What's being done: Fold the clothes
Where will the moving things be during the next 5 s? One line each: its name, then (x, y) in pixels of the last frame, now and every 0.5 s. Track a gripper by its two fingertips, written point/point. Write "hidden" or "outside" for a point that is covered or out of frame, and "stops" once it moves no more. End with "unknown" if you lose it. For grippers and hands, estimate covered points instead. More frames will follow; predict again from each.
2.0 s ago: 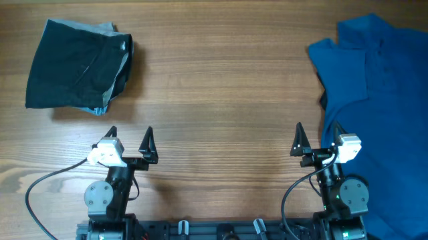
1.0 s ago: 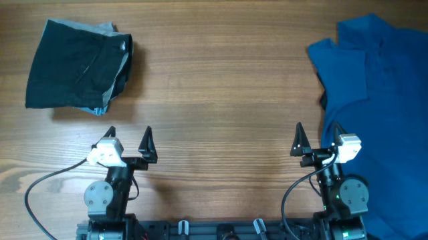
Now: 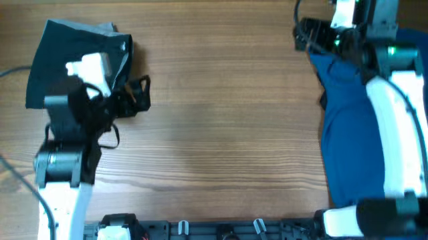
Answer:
blue polo shirt: (380, 123) (380, 123) (336, 124) (269, 125) (207, 127) (207, 127) (203, 120) (203, 119) (203, 119) (206, 115) (218, 103)
loose black garment: (387, 137) (387, 137) (387, 137) (387, 137) (387, 137) (387, 137) (387, 137) (387, 137) (392, 139) (396, 141) (396, 141)
robot's left gripper: (112, 83)/(147, 79) (125, 82)/(157, 79) (125, 80)/(157, 77) (77, 52)/(115, 45) (84, 63)/(118, 55) (176, 92)/(176, 91) (149, 67)/(153, 65) (157, 61)/(165, 58) (156, 69)/(171, 65) (164, 72)/(181, 69) (166, 74)/(183, 71)
robot's right gripper: (295, 29)/(330, 34) (362, 75)/(378, 90) (359, 81)/(360, 81) (190, 87)/(194, 82) (280, 51)/(306, 51) (286, 99)/(286, 99) (265, 32)/(268, 34) (332, 84)/(332, 84) (372, 82)/(381, 93) (313, 80)/(328, 88) outside

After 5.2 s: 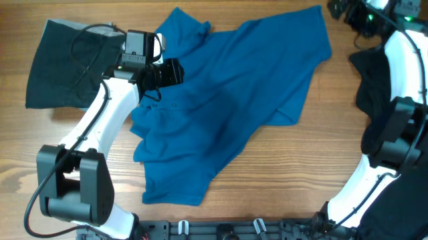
blue polo shirt: (222, 99) (222, 99) (222, 99) (228, 99) (234, 100) (239, 100) (243, 101) (246, 101) (246, 100) (245, 99) (241, 99)
robot's left gripper: (165, 74)/(183, 71) (164, 78)/(183, 76) (160, 75)/(180, 73) (159, 95)/(178, 93) (157, 116)/(179, 114) (166, 89)/(170, 89) (165, 83)/(180, 81) (174, 31)/(175, 31) (158, 59)/(158, 59) (168, 50)/(168, 50) (148, 74)/(150, 74)
robot's right gripper: (327, 8)/(348, 22) (277, 112)/(293, 113) (286, 105)/(306, 105) (292, 122)/(297, 122) (349, 107)/(369, 112) (314, 94)/(315, 94) (349, 131)/(352, 134) (306, 76)/(311, 78) (300, 88)/(310, 92) (301, 84)/(310, 88) (346, 99)/(357, 109)

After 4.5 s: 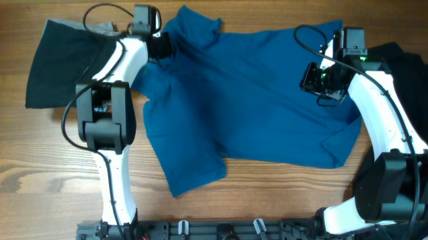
blue polo shirt: (245, 99) (241, 99) (236, 99) (224, 100) (221, 95) (221, 95) (222, 95) (224, 96) (225, 97) (232, 103) (235, 107)
stack of folded dark and gray clothes: (79, 66) (75, 66) (71, 66) (59, 62) stops
robot's left gripper: (167, 49)/(168, 49) (150, 81)/(151, 81) (129, 116)/(129, 116) (118, 117)/(118, 116) (123, 109)/(127, 106) (122, 106)/(127, 102) (122, 108)/(127, 104) (122, 108)/(127, 104) (133, 103)/(138, 99) (134, 86)/(142, 83) (166, 69)/(168, 69)
robot's right gripper: (301, 84)/(310, 88) (348, 100)/(359, 110) (335, 101)/(349, 110) (321, 101)/(322, 101) (320, 68)/(327, 73) (290, 132)/(304, 134) (292, 138)/(301, 138) (335, 146)/(338, 147) (327, 120)/(330, 122) (322, 147)/(322, 147) (336, 118)/(342, 123)

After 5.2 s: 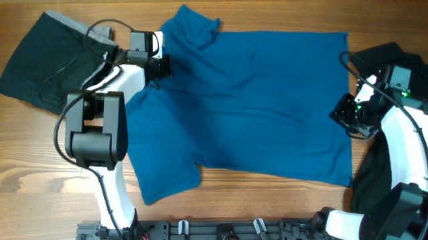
blue polo shirt: (235, 107) (235, 107) (235, 107) (235, 107) (235, 107) (233, 106) (231, 106) (229, 106) (224, 87) (211, 100) (214, 119)
robot's left gripper: (167, 66)/(171, 65) (127, 65)/(145, 63) (121, 119)/(136, 115) (117, 115)/(133, 112) (128, 115)/(128, 115) (115, 114)/(115, 114) (114, 114)/(115, 114) (115, 115)/(115, 114) (105, 90)/(105, 90) (6, 72)/(6, 72) outside
robot's right gripper: (330, 115)/(336, 119) (325, 109)/(333, 116) (325, 109)/(333, 117) (324, 112)/(333, 120) (331, 114)/(341, 122) (344, 126)/(356, 137) (333, 134)/(346, 145) (336, 134)/(339, 137) (364, 102)/(365, 102) outside outside

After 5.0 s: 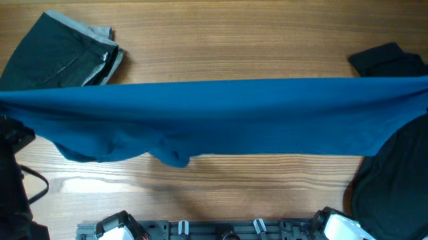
blue polo shirt: (214, 119) (213, 124) (212, 128) (216, 125) (236, 99) (236, 99) (236, 99) (236, 99) (235, 102) (230, 109) (229, 111)
robot's left gripper: outside outside (10, 75)/(10, 75) (42, 42)/(43, 41) (130, 30)/(136, 28) (131, 69)/(143, 65) (141, 84)/(151, 81) (148, 84)/(158, 81) (151, 98)/(151, 98) (139, 115)/(141, 115) (143, 66)/(157, 62)
robot's right gripper: outside (425, 84)/(426, 85) (418, 79)/(418, 79) (400, 60)/(400, 61) (344, 43)/(345, 43) (343, 72)/(358, 84) (328, 90)/(335, 95) (333, 89)/(343, 95) (328, 109)/(335, 114) (342, 114)/(349, 119) (323, 71)/(334, 77)

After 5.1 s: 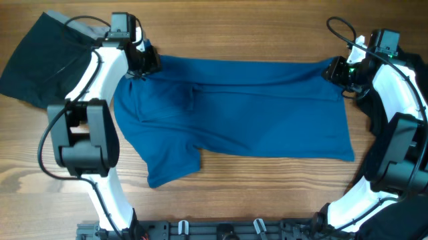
robot's left gripper: (148, 70)/(161, 65) (155, 80)/(168, 76) (166, 75)/(175, 73) (168, 60)/(176, 57) (126, 44)/(142, 39) (126, 28)/(127, 28) (139, 43)/(149, 40) (126, 28)/(129, 25) (136, 53)/(147, 48) (148, 89)/(155, 87) (145, 88)/(153, 85)
robot's right gripper: (322, 73)/(333, 79) (322, 74)/(333, 79) (322, 75)/(332, 81) (320, 69)/(339, 79) (315, 77)/(329, 85) (324, 82)/(330, 85) (329, 85)/(330, 85) (330, 86)/(336, 89) (344, 93)/(356, 100) (337, 105)/(349, 113) (346, 87)/(359, 96)

